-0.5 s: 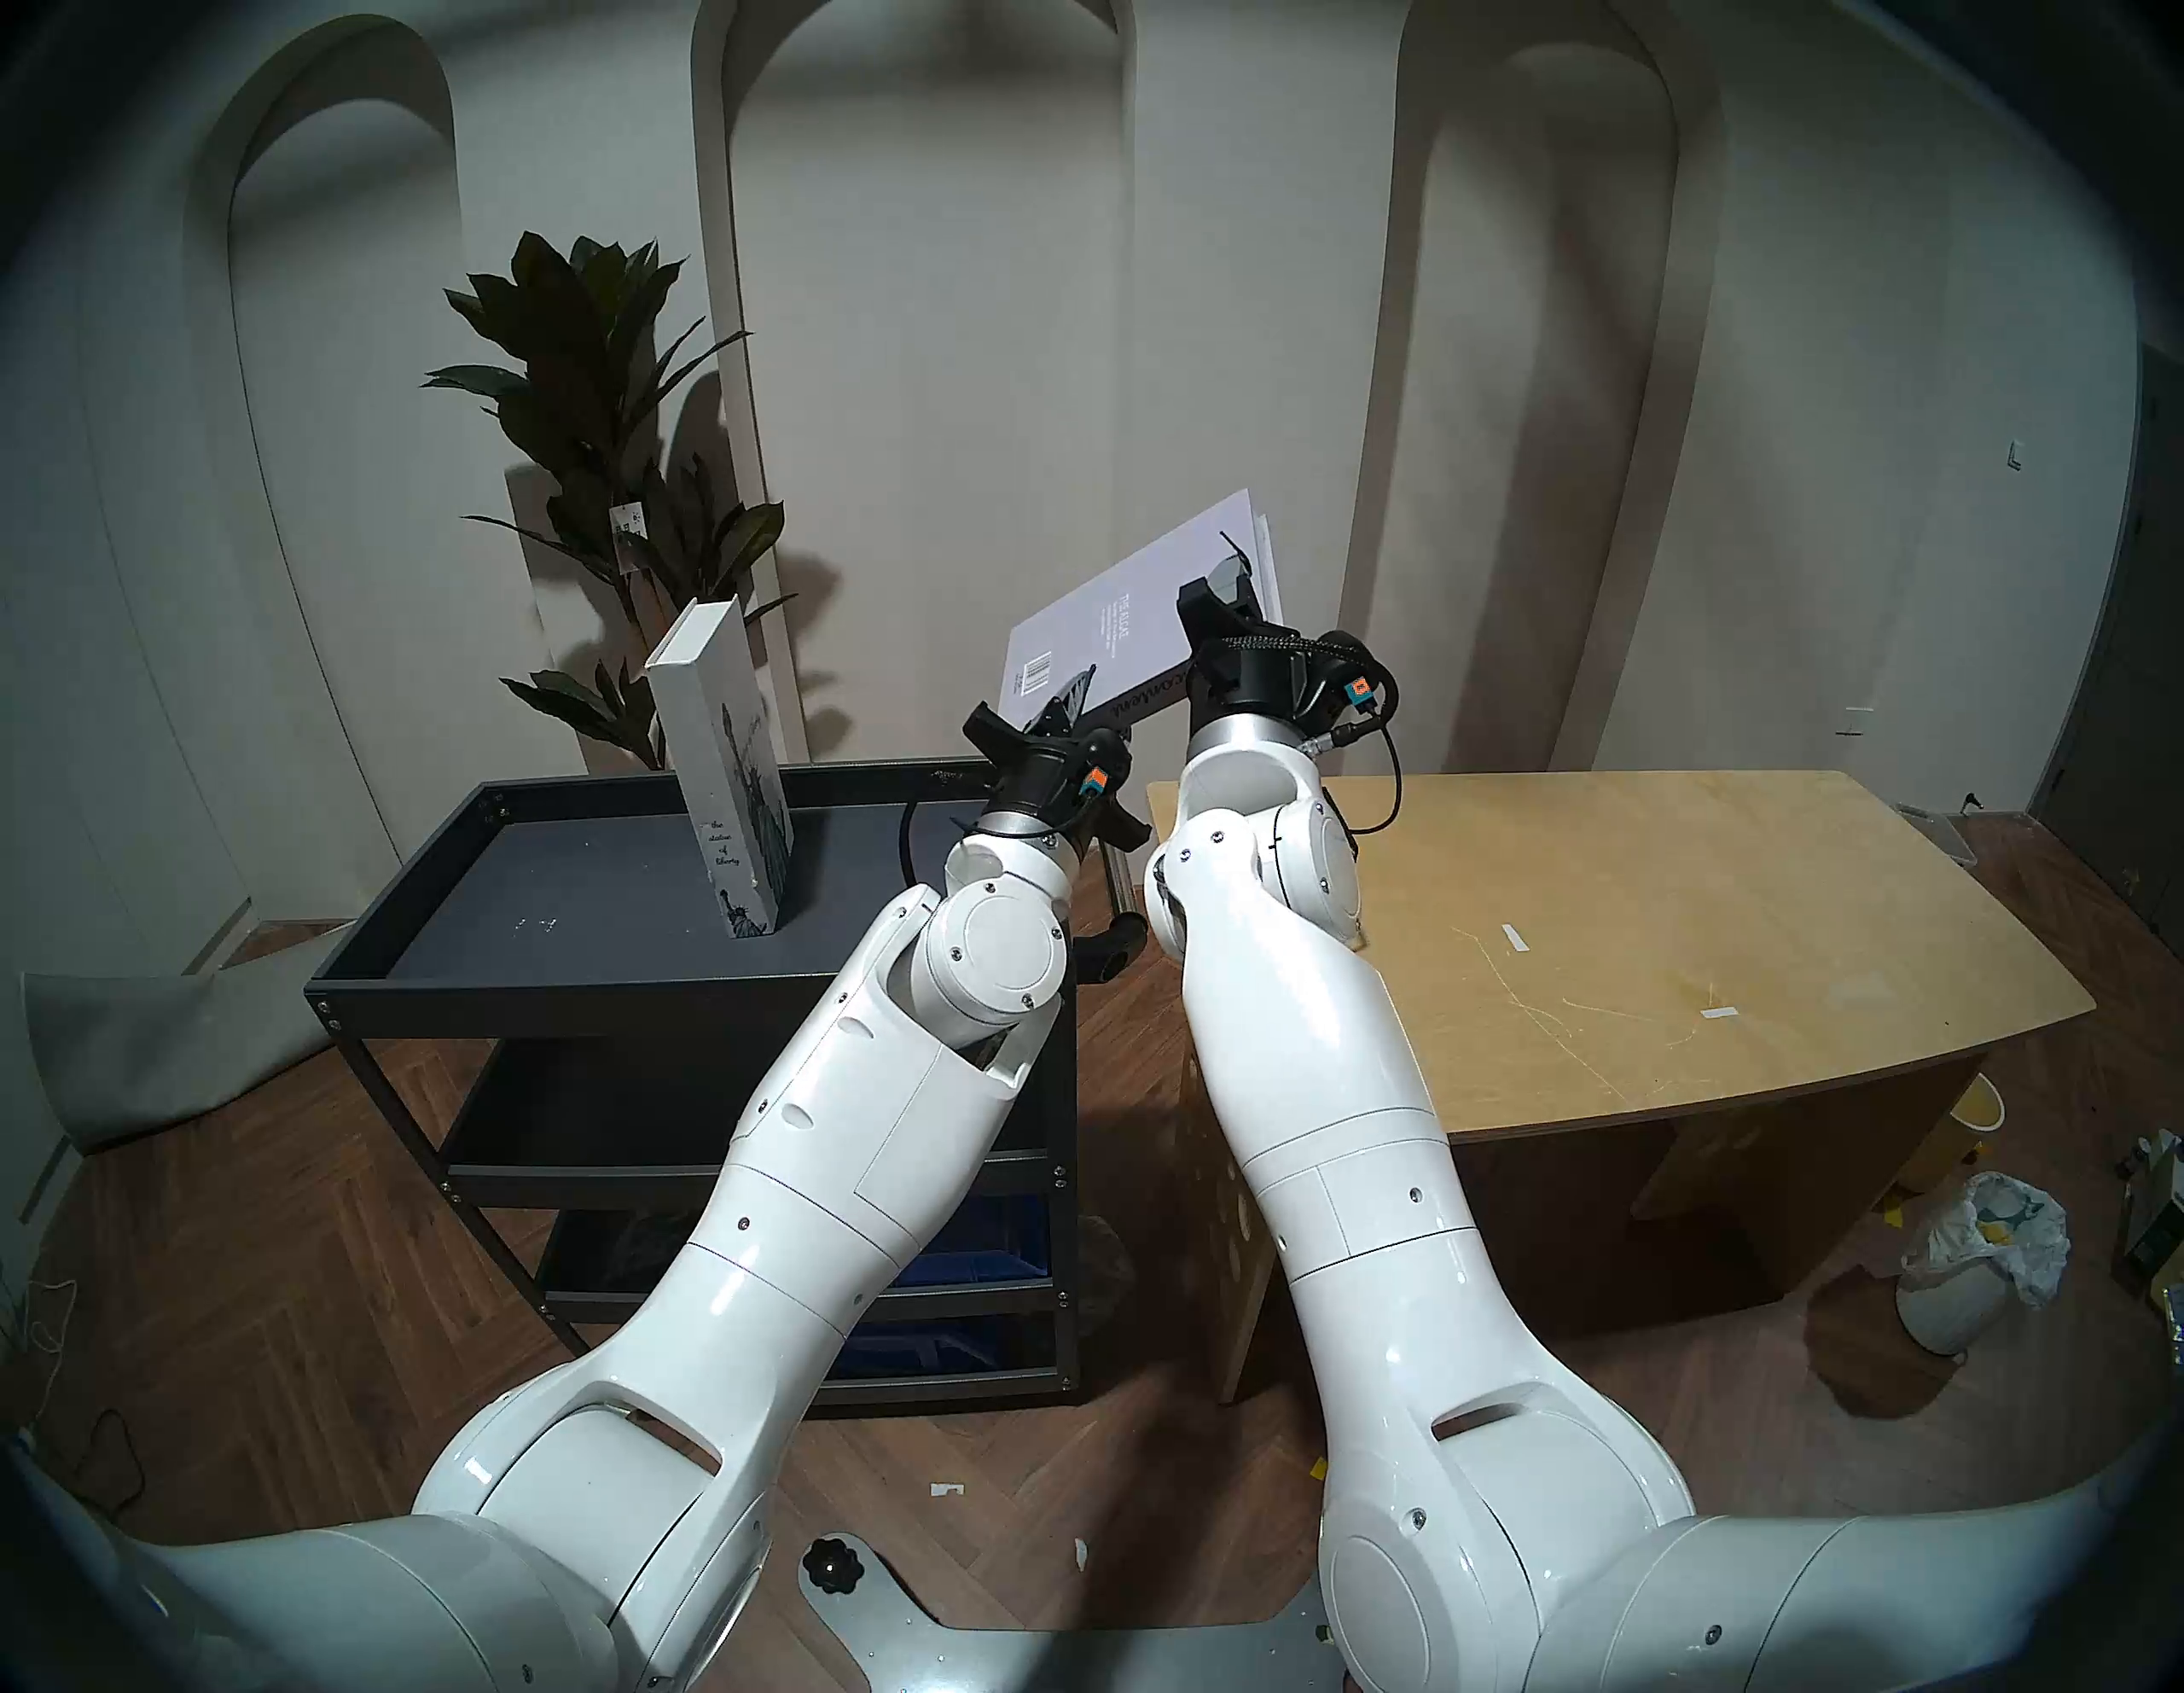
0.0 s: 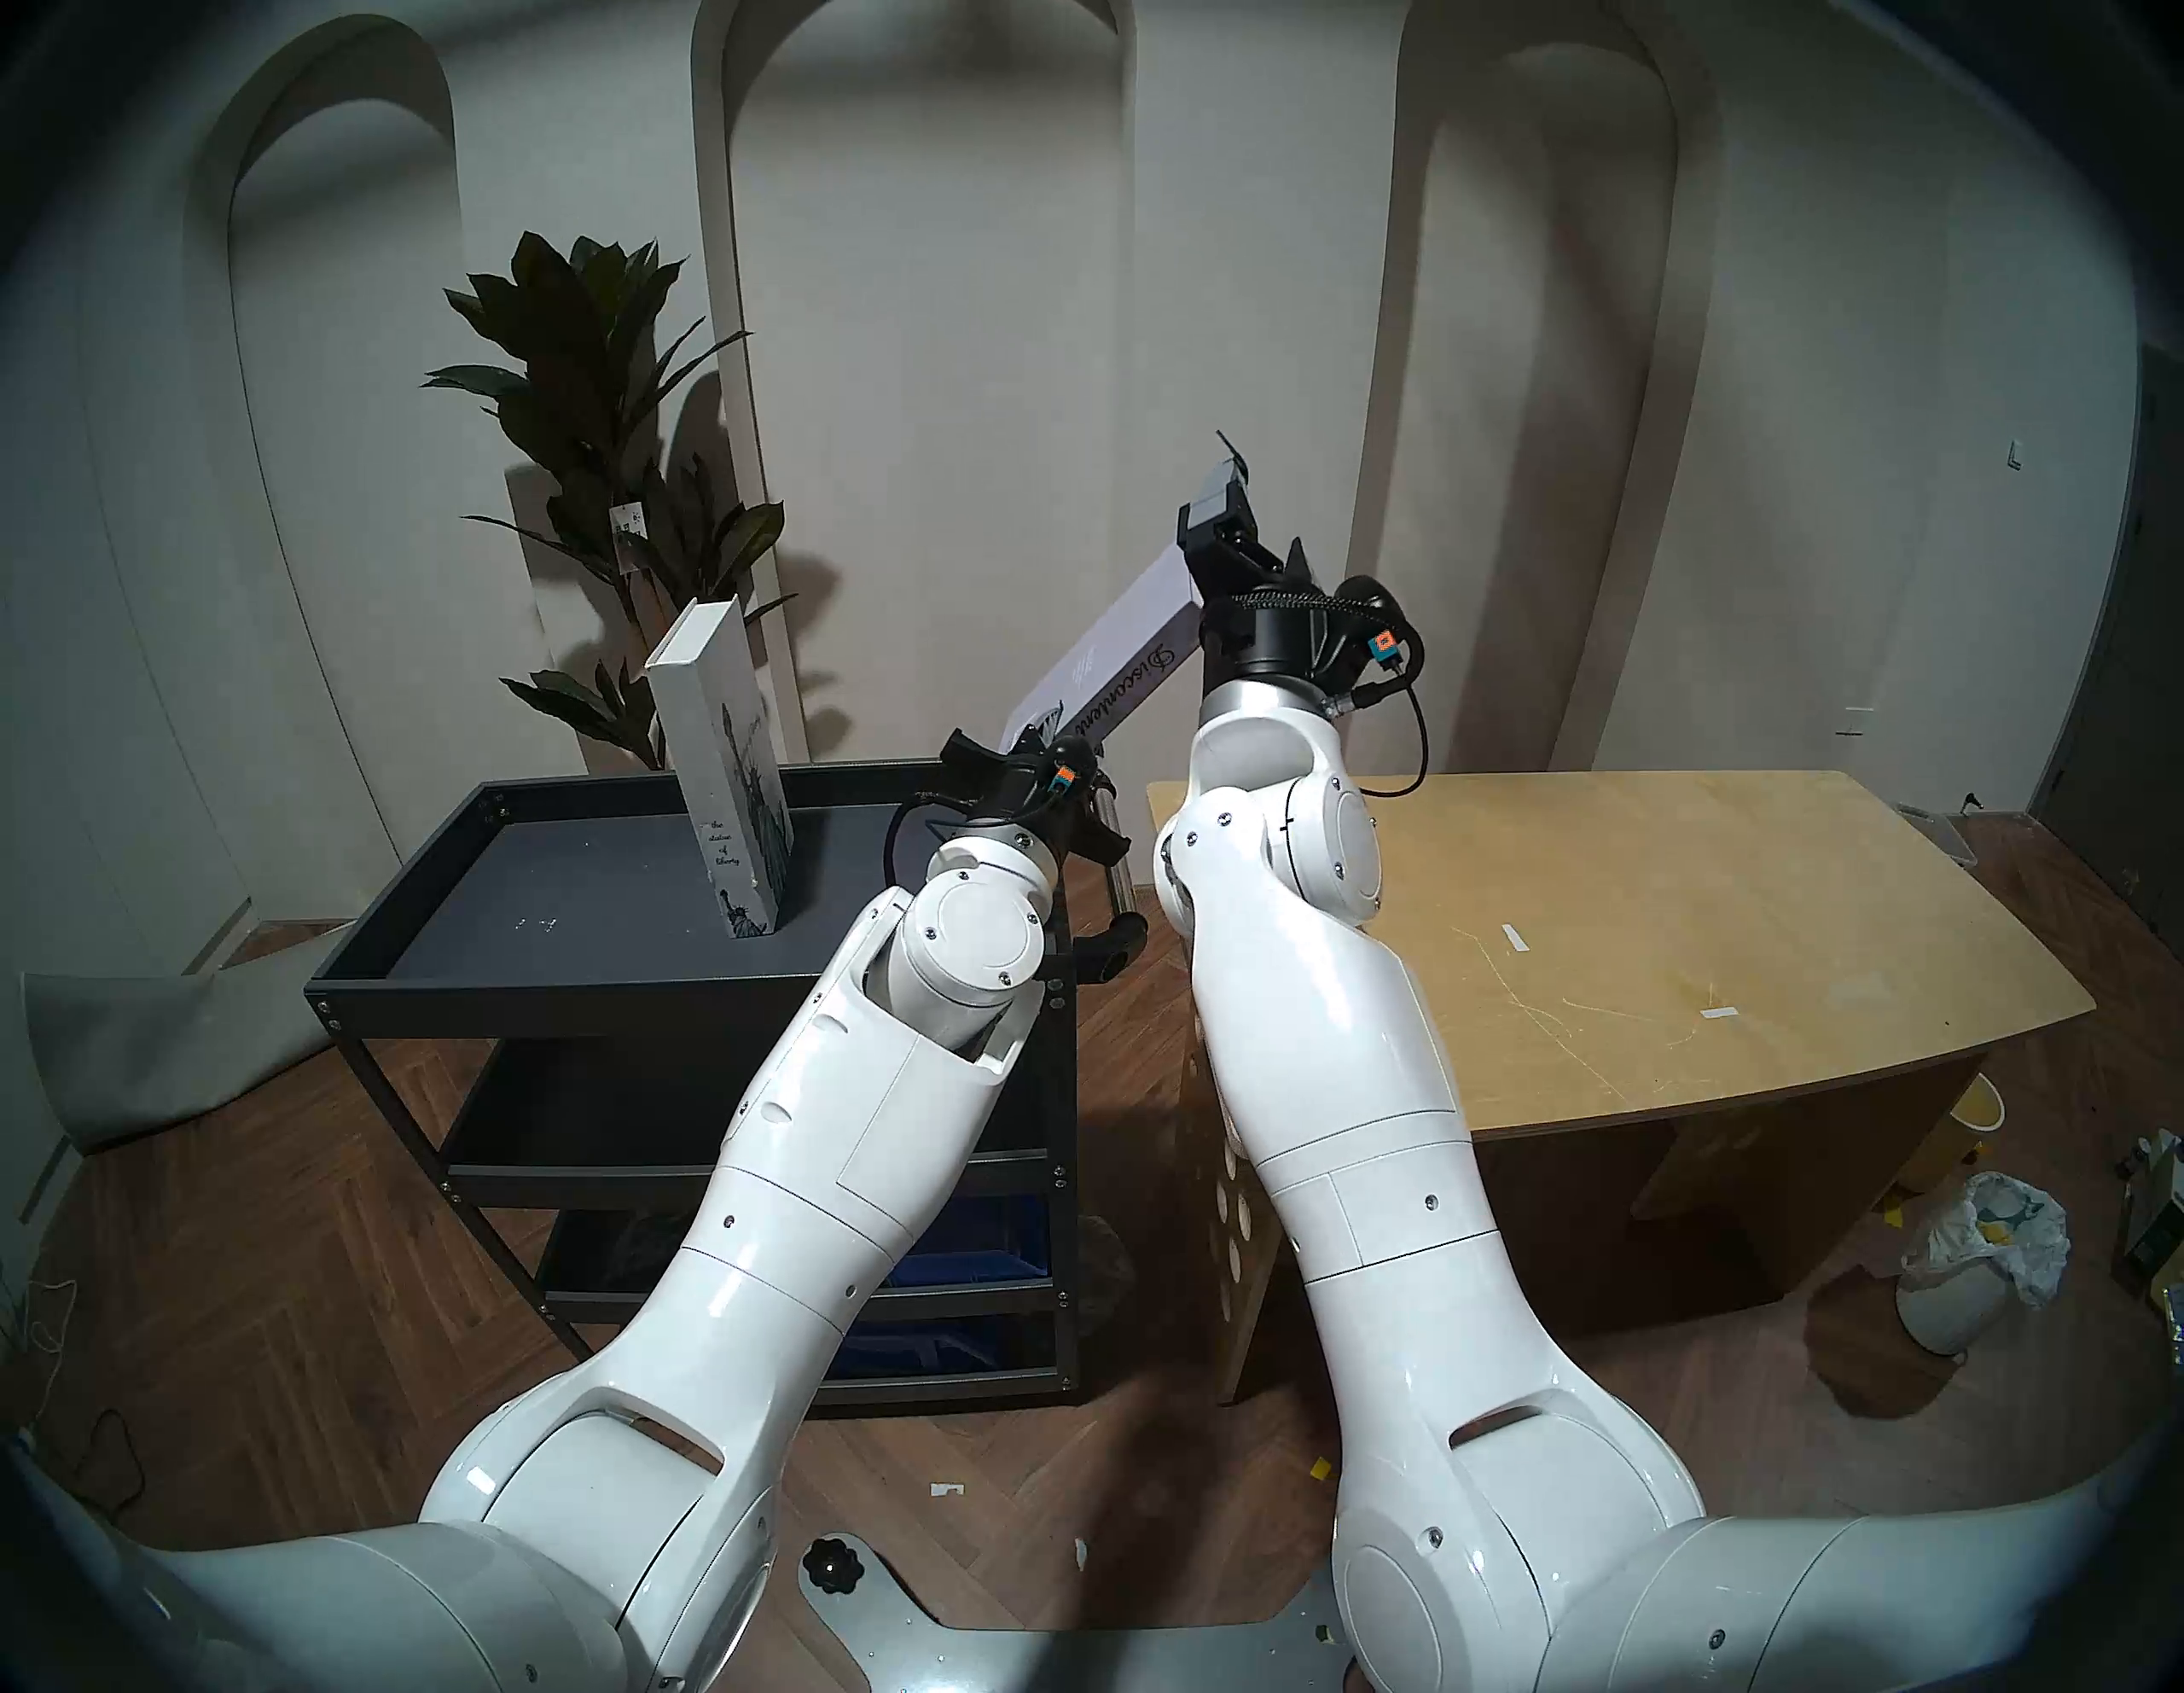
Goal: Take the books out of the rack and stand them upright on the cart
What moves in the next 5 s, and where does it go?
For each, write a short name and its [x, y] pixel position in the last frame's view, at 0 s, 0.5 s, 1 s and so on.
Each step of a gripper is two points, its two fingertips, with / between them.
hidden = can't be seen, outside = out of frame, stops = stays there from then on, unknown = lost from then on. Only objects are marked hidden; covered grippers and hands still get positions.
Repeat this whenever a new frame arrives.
thin lavender book: [1123, 652] [1019, 671] [915, 690] [885, 691] [909, 713] [925, 717] [908, 737] [891, 756] [877, 771] stops
robot's left gripper: [1060, 714]/[1082, 729] [976, 738]/[1000, 747] [886, 745]/[911, 747] [859, 742]/[884, 738] [896, 780]/[920, 776] [906, 763]/[929, 760] [880, 781]/[903, 778] [862, 802]/[885, 798] [869, 841]/[892, 838] stops
robot's right gripper: [1271, 541]/[1215, 464] [1422, 428]/[1368, 337] [1695, 395]/[1636, 300] [1764, 531]/[1668, 478] [1764, 642]/[1669, 603] [1777, 651]/[1682, 611] [1776, 644]/[1682, 602] [1769, 636]/[1674, 592] [1751, 624]/[1654, 578] [1749, 614]/[1652, 566] [1747, 601]/[1649, 554]

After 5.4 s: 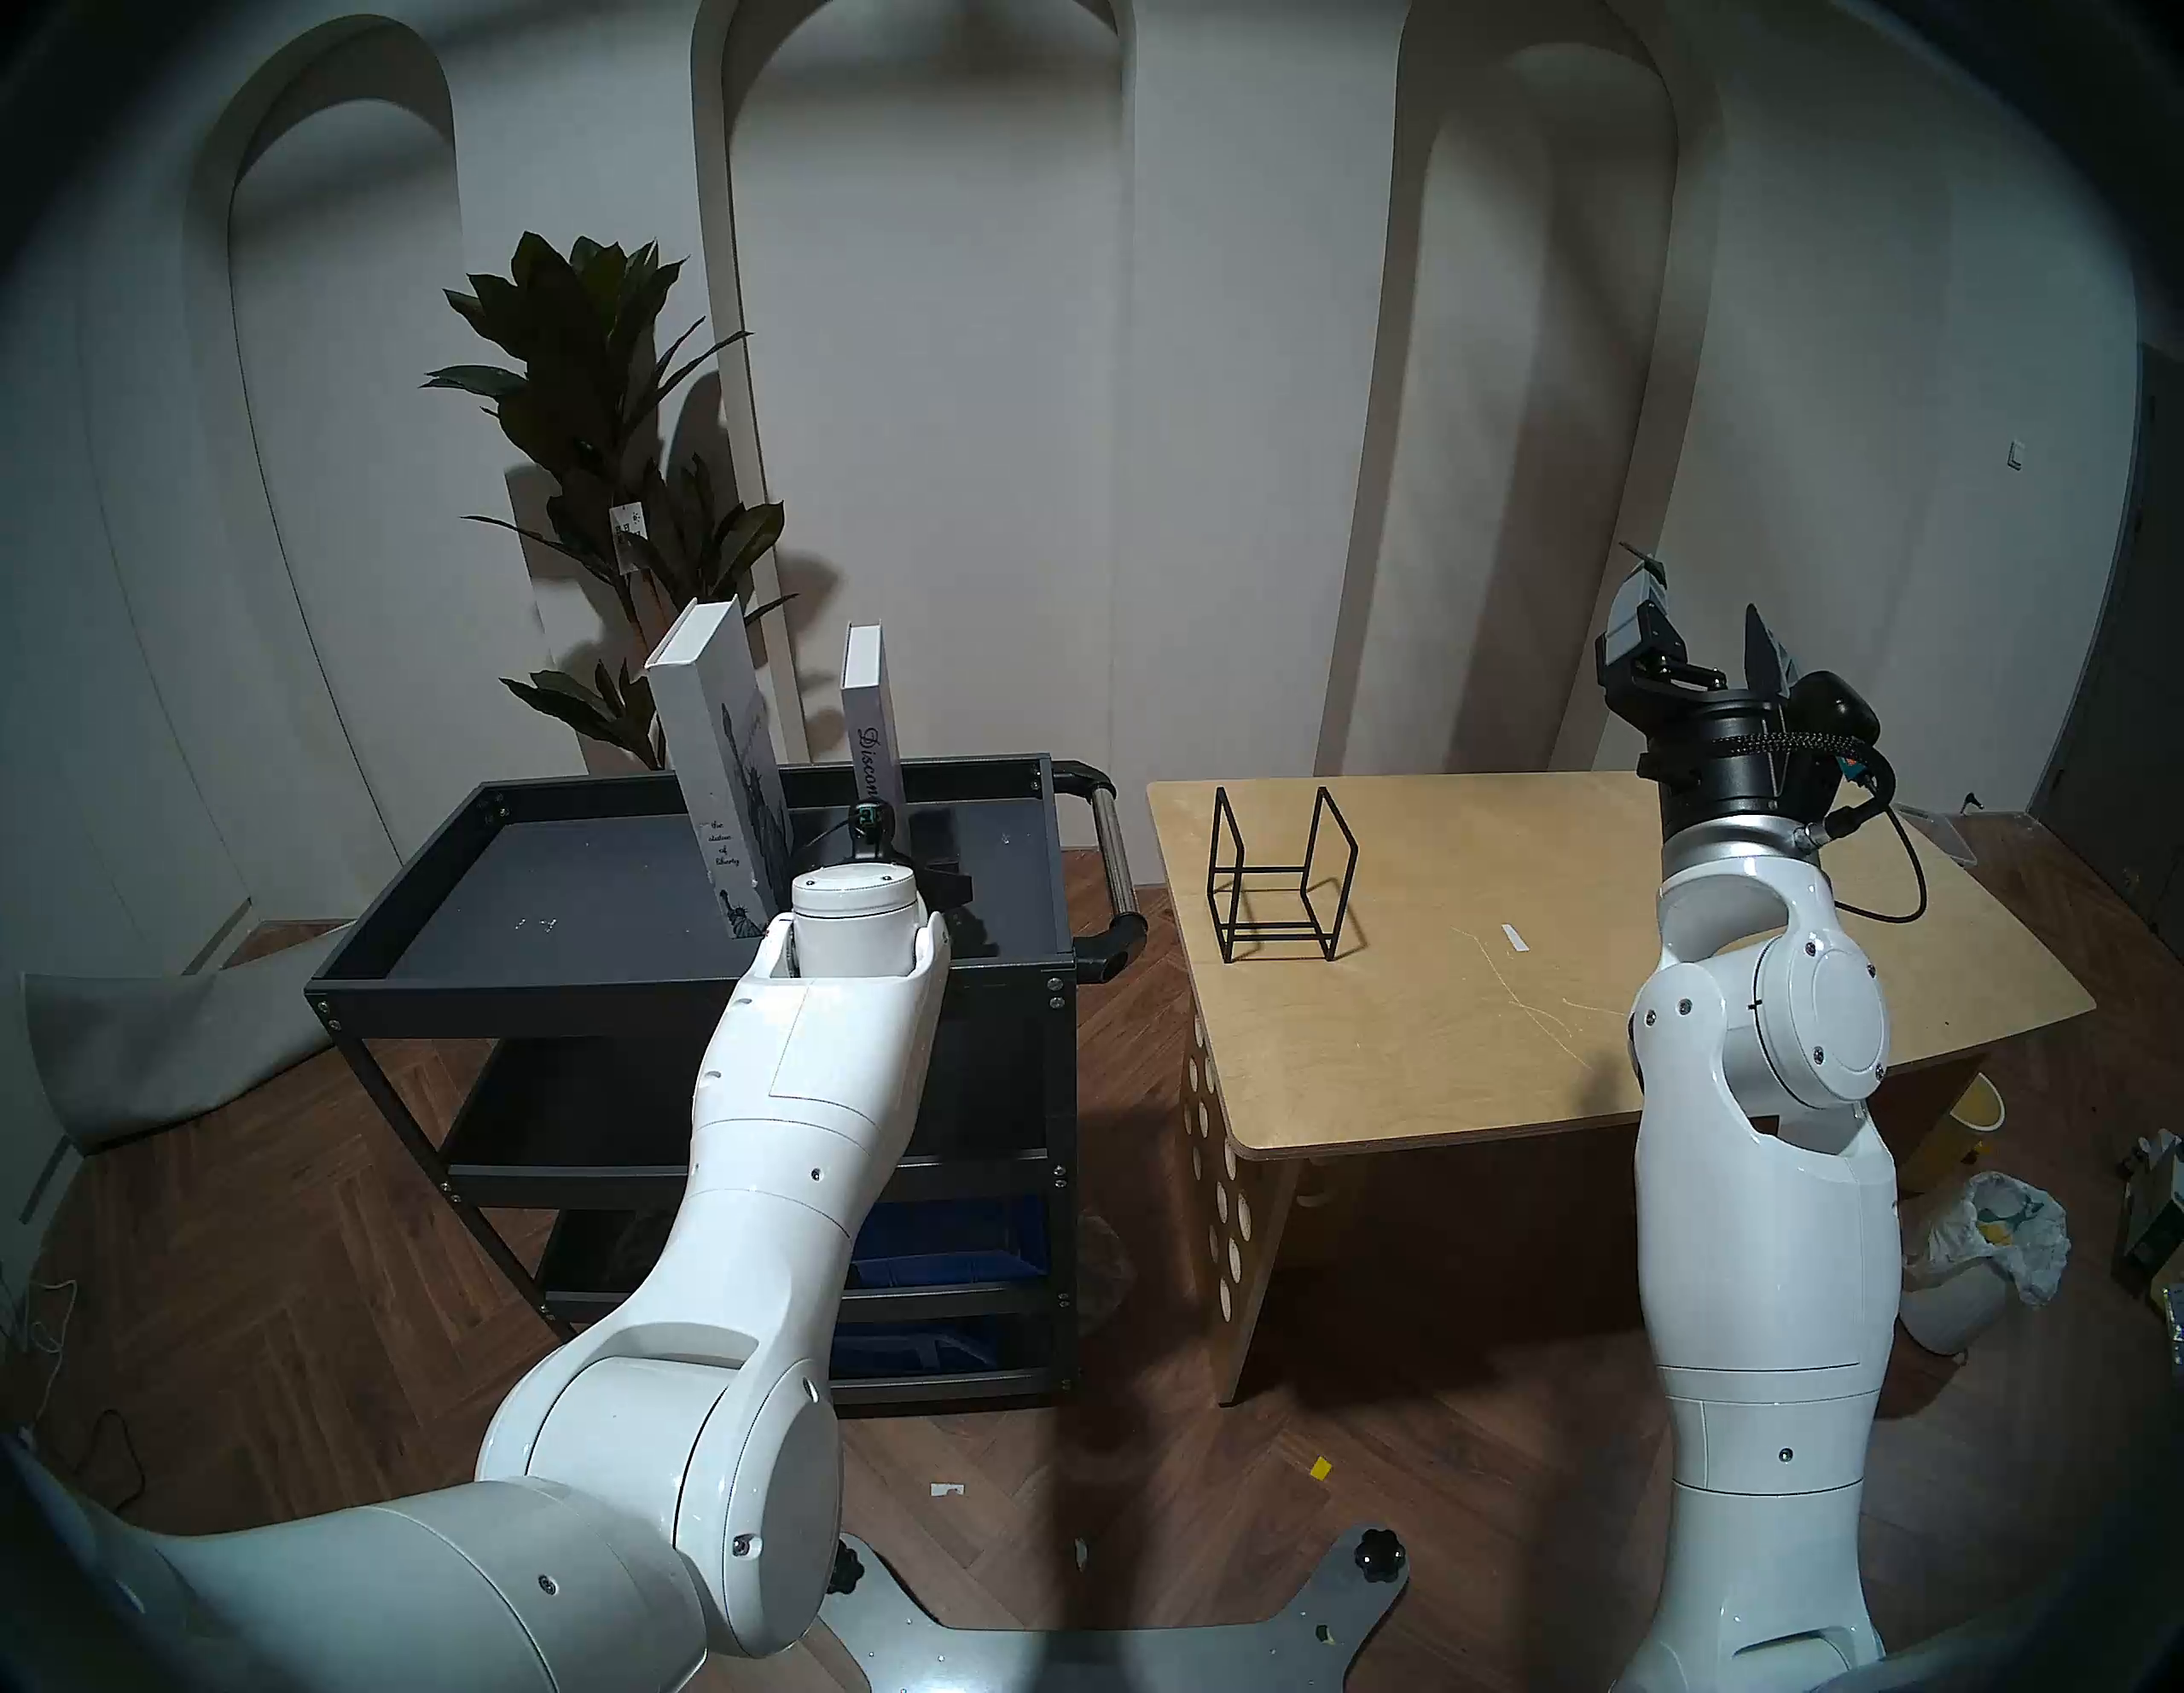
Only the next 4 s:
robot's left gripper: [854, 872]/[907, 868] [832, 860]/[917, 855] [819, 851]/[907, 848] [814, 854]/[908, 851] [734, 861]/[835, 859] [708, 880]/[813, 883] [664, 873]/[771, 881] [638, 845]/[747, 853] [618, 860]/[726, 868]
robot's right gripper: [1731, 601]/[1634, 554] [1728, 604]/[1632, 557] [1721, 607]/[1626, 560] [1671, 628]/[1574, 589] [1531, 731]/[1433, 714] [1444, 754]/[1350, 750] [1423, 786]/[1334, 783] [1387, 796]/[1293, 804] [1397, 788]/[1299, 798]

